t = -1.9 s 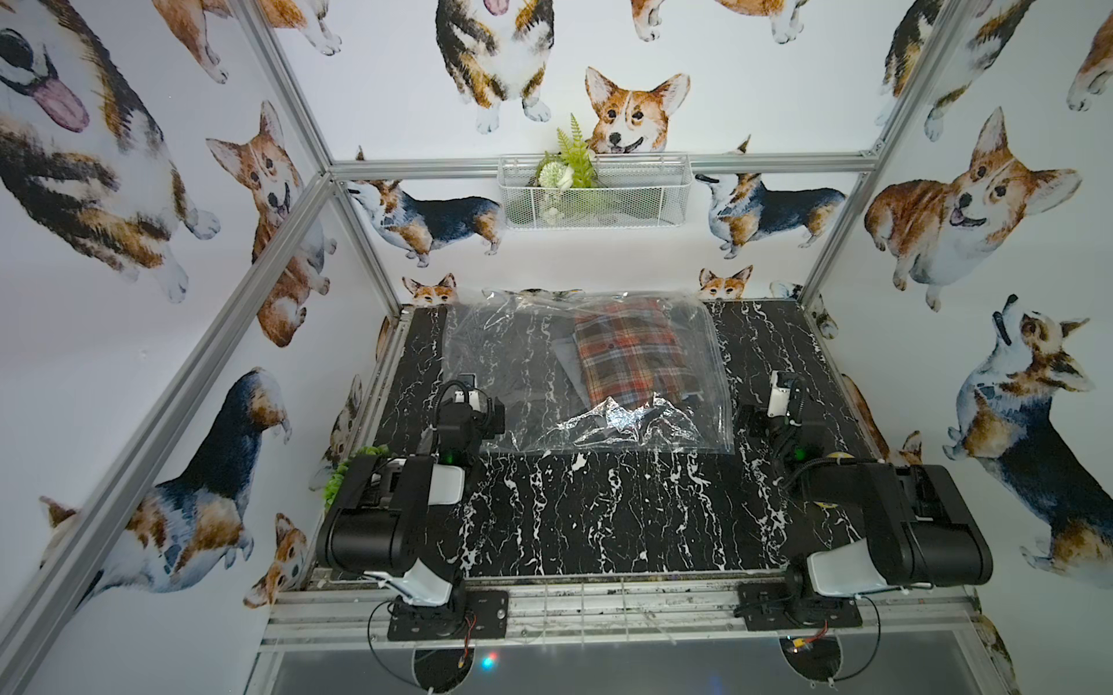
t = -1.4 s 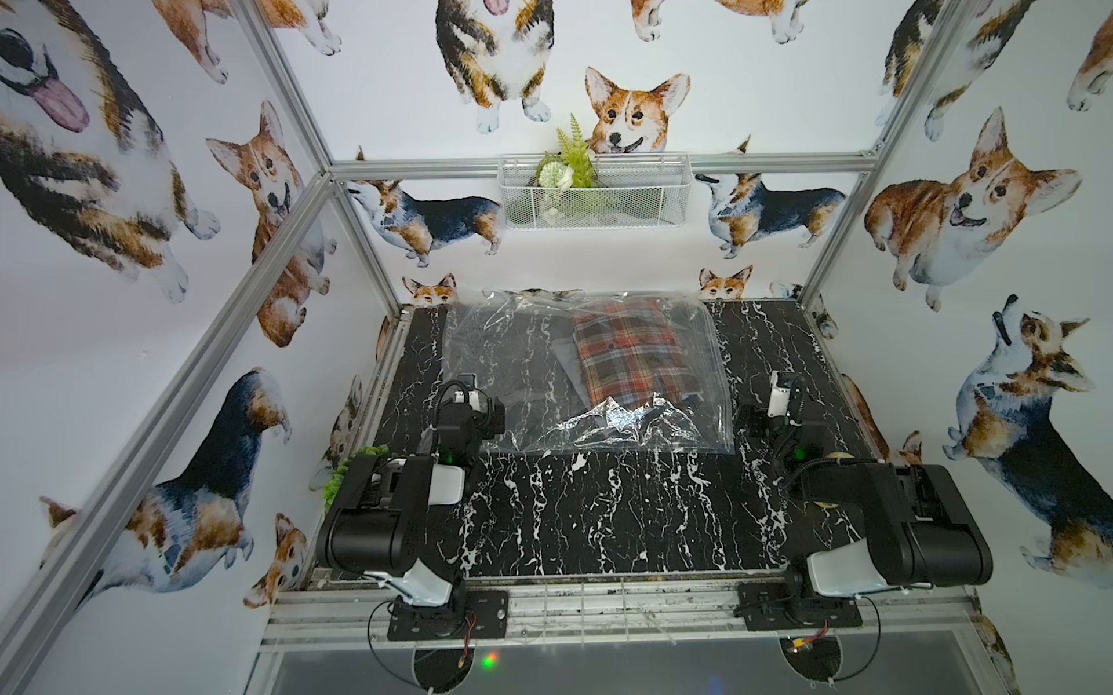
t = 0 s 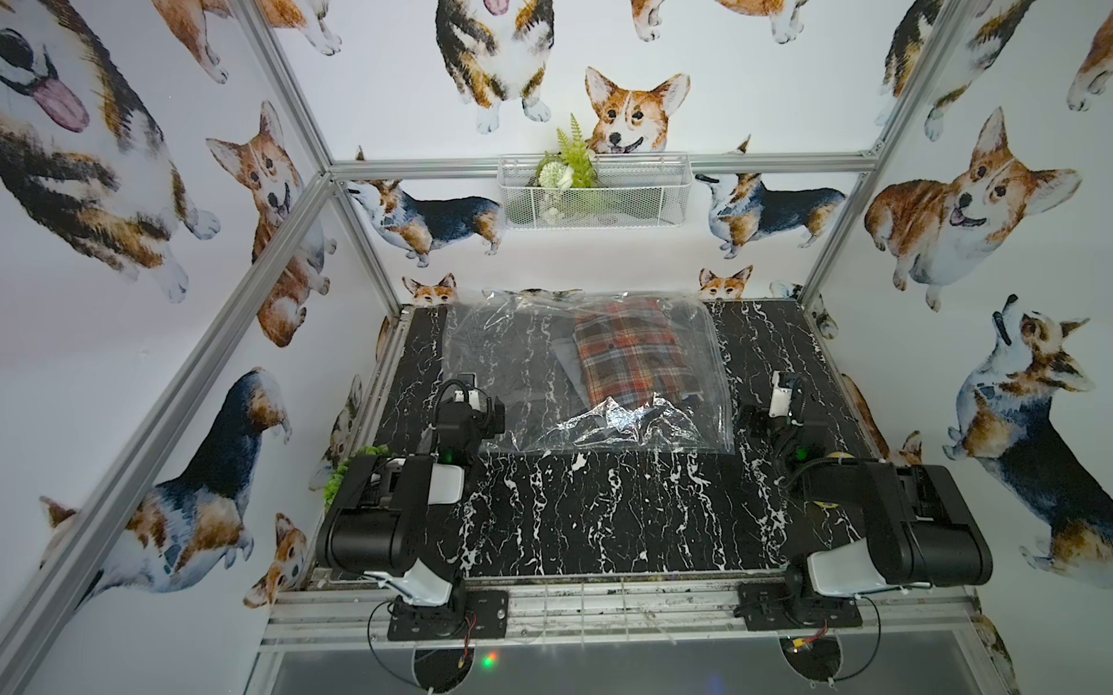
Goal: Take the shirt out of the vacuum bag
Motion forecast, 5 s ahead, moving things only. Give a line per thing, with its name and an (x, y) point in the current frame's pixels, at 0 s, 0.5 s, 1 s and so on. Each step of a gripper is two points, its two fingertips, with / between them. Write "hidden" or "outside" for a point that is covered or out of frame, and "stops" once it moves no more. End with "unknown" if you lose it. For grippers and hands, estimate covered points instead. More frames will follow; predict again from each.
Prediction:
clear plastic vacuum bag: (581, 374) (581, 374) (581, 374) (581, 374) (581, 374) (581, 374) (581, 374) (579, 374) (569, 374) (547, 378) (539, 381)
red plaid shirt: (630, 354) (630, 354) (630, 354) (630, 354) (630, 354) (630, 354) (630, 354) (629, 354) (621, 357) (596, 366) (584, 370)
light blue shirt: (609, 361) (609, 361) (609, 361) (609, 361) (609, 361) (609, 361) (609, 361) (609, 361) (603, 363) (583, 370) (574, 374)
left gripper: (459, 389)/(476, 389) (462, 381)/(481, 382) (482, 350)/(493, 365) (648, 328)/(647, 350) (712, 354)/(718, 369) (723, 364)/(731, 377) (723, 368)/(731, 379) (721, 374)/(727, 383) (713, 387)/(716, 392) (694, 411)/(697, 417) (704, 411)/(712, 423)
right gripper: (743, 414)/(758, 407) (748, 409)/(764, 402) (770, 378)/(786, 362) (803, 367)/(825, 345) (844, 381)/(871, 351) (848, 389)/(874, 357) (844, 392)/(868, 359) (843, 390)/(866, 357) (846, 391)/(869, 356) (849, 396)/(870, 358) (847, 400)/(865, 362)

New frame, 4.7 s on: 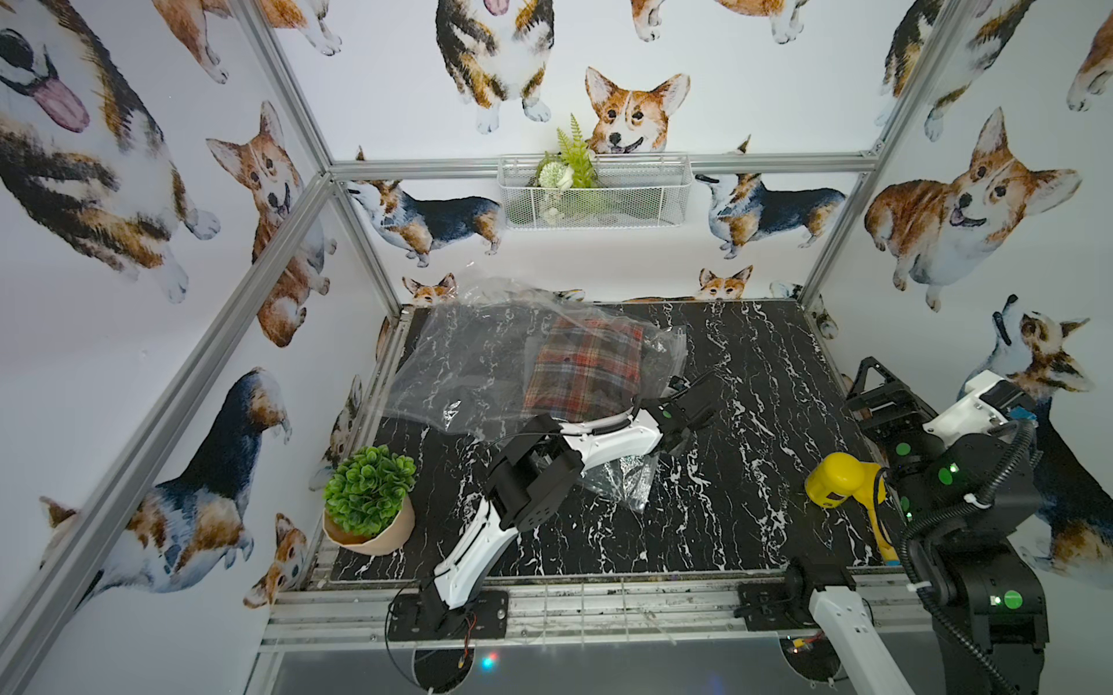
left gripper: (685, 424)/(689, 429) (717, 403)/(727, 419) (696, 403)/(705, 420) (682, 401)/(689, 413) (683, 392)/(687, 398) (683, 374)/(687, 379) (675, 386)/(678, 391) (673, 393)/(676, 398) (671, 396)/(674, 402) stops
right gripper: (849, 398)/(869, 360) (845, 401)/(863, 363) (846, 404)/(864, 364) (838, 403)/(852, 368) (814, 399)/(826, 372) (770, 403)/(783, 381) (706, 403)/(715, 382) (668, 414)/(676, 394) (649, 412)/(657, 394) (635, 411)/(642, 393) (628, 409)/(635, 392)

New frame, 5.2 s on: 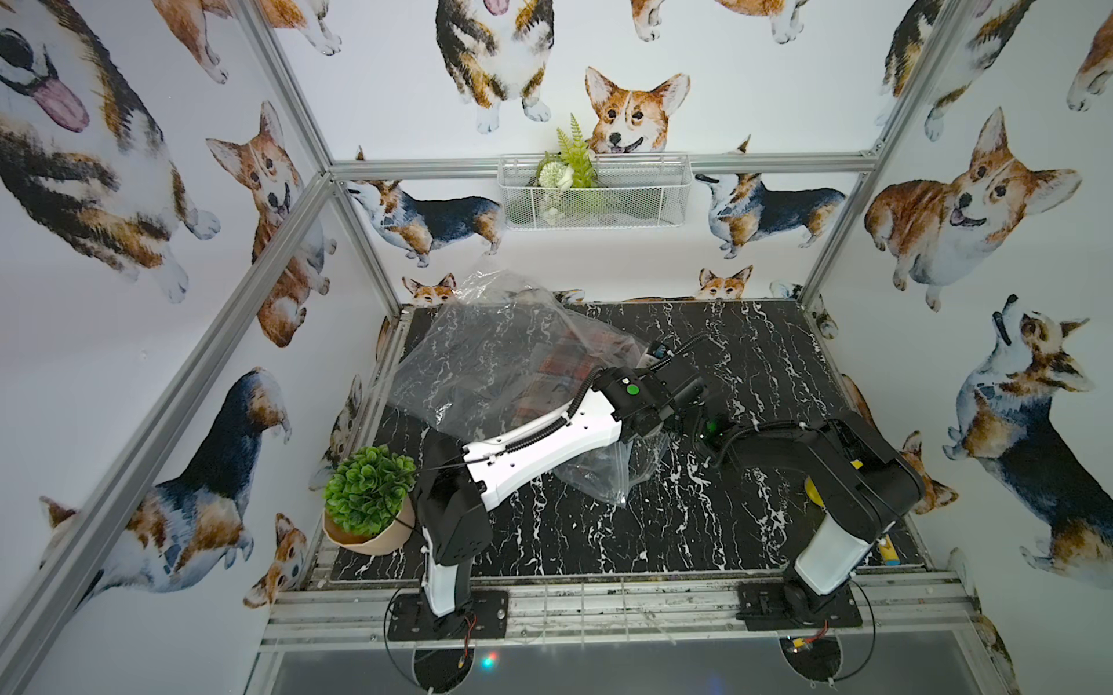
red plaid shirt: (576, 384) (572, 383) (568, 382) (567, 383) (575, 389) (604, 411) (641, 433) (686, 418) (711, 374) (718, 332) (715, 334)
left gripper: (666, 400)/(670, 405) (666, 401)/(670, 406) (665, 402)/(669, 407) (663, 404)/(667, 409) (658, 404)/(661, 409) (650, 401)/(653, 406) (644, 398)/(648, 404) (635, 399)/(639, 404) (630, 402)/(633, 407) stops
right gripper: (626, 408)/(633, 391) (617, 407)/(623, 392) (608, 405)/(612, 394) (606, 404)/(608, 398) (617, 406)/(618, 400) (641, 408)/(642, 402) (671, 407)/(673, 402) (720, 390)/(722, 385) (750, 347)/(751, 341) (755, 303)/(756, 297) (745, 321)/(746, 315)

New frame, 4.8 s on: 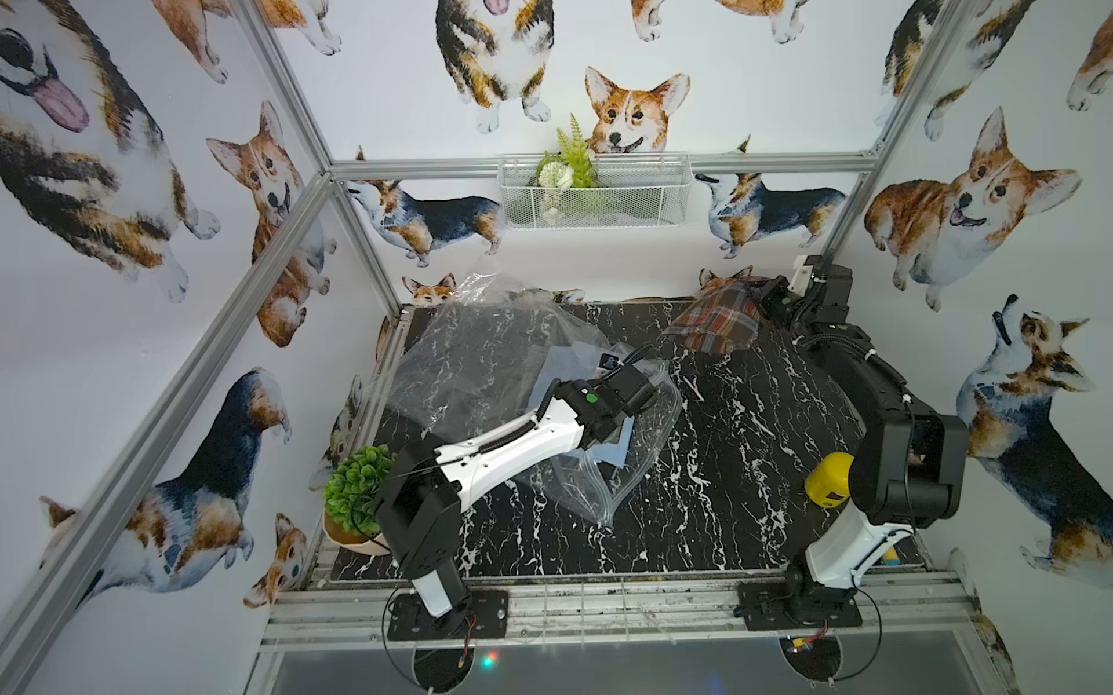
red plaid shirt: (718, 318) (710, 358) (713, 361) (714, 362) (713, 363) (712, 363) (718, 360) stops
right gripper: (749, 290)/(751, 285) (737, 367)/(737, 360) (744, 377)/(740, 365) (759, 381)/(755, 363) (739, 365)/(737, 346) (715, 361)/(718, 342) (692, 383)/(699, 366) (665, 408)/(675, 390) (628, 411)/(637, 393) (615, 407)/(624, 389) (607, 407)/(616, 389)

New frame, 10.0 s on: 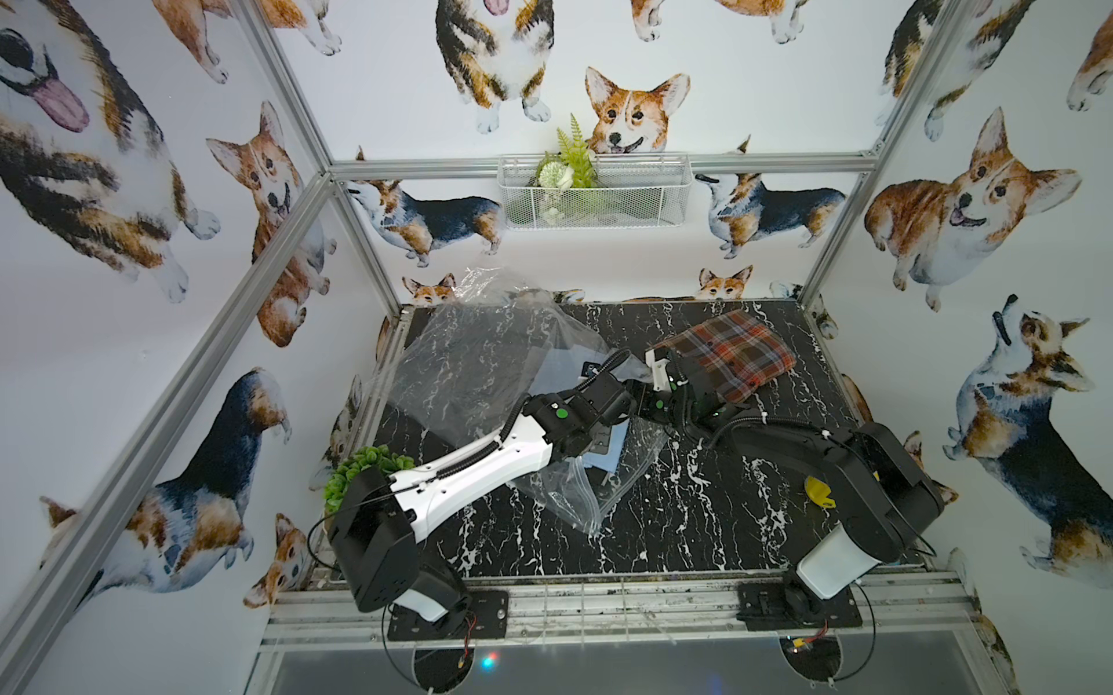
light blue shirt: (579, 407) (579, 407) (579, 407) (579, 407) (579, 407) (579, 407) (579, 407) (577, 406) (573, 405) (585, 418) (631, 441)
right gripper: (614, 403)/(621, 389) (614, 407)/(621, 391) (610, 407)/(617, 391) (605, 417)/(612, 400) (603, 418)/(610, 402) (603, 416)/(609, 403) (605, 411)/(610, 399) (599, 413)/(603, 402) (597, 409)/(599, 403) (611, 413)/(613, 408) (645, 414)/(646, 408)

